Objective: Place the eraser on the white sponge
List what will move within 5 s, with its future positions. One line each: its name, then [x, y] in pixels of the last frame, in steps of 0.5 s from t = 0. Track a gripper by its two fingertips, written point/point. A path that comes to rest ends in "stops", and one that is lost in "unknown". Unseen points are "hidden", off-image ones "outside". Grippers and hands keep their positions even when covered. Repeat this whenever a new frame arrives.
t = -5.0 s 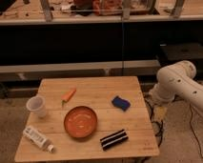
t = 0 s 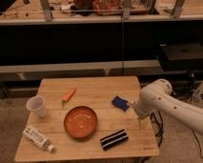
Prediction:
robot's right gripper: [139, 127]/[128, 106] [137, 128]/[126, 107] [135, 129]/[123, 109] [134, 130]/[121, 110] [132, 131]/[118, 112] [131, 132]/[116, 114] [130, 134]/[115, 116] [131, 135]/[115, 118] [132, 136]/[116, 119] stops

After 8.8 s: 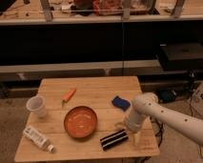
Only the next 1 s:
robot's right gripper: [133, 144]/[116, 127] [128, 147]/[114, 127] [122, 143]/[113, 130]

